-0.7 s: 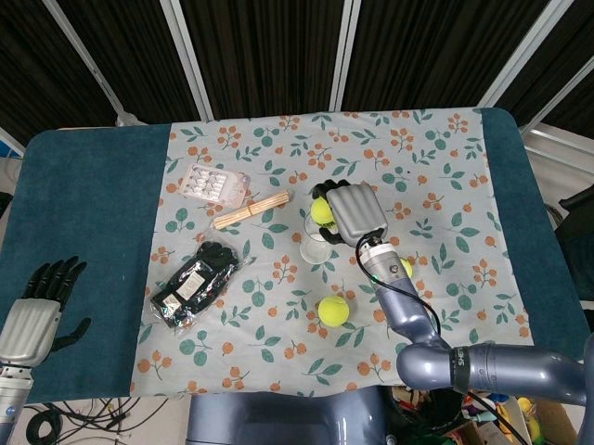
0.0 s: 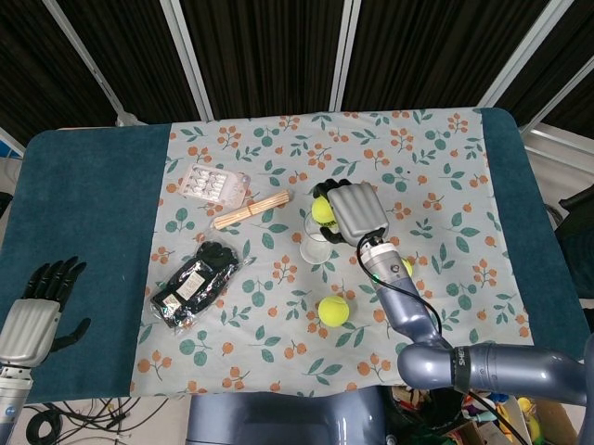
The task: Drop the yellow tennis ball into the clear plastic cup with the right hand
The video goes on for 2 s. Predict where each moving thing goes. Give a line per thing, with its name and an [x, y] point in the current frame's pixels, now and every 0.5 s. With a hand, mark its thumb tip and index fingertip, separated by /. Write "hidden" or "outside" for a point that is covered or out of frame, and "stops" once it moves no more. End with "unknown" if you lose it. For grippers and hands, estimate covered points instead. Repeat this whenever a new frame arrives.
yellow tennis ball: [326, 210] [323, 211] [320, 224] [317, 244] [317, 244]
right robot hand: [322, 228]/[315, 195] [319, 230]/[312, 197] [319, 236]/[304, 174] [330, 234]/[316, 169] [421, 260]/[418, 196]

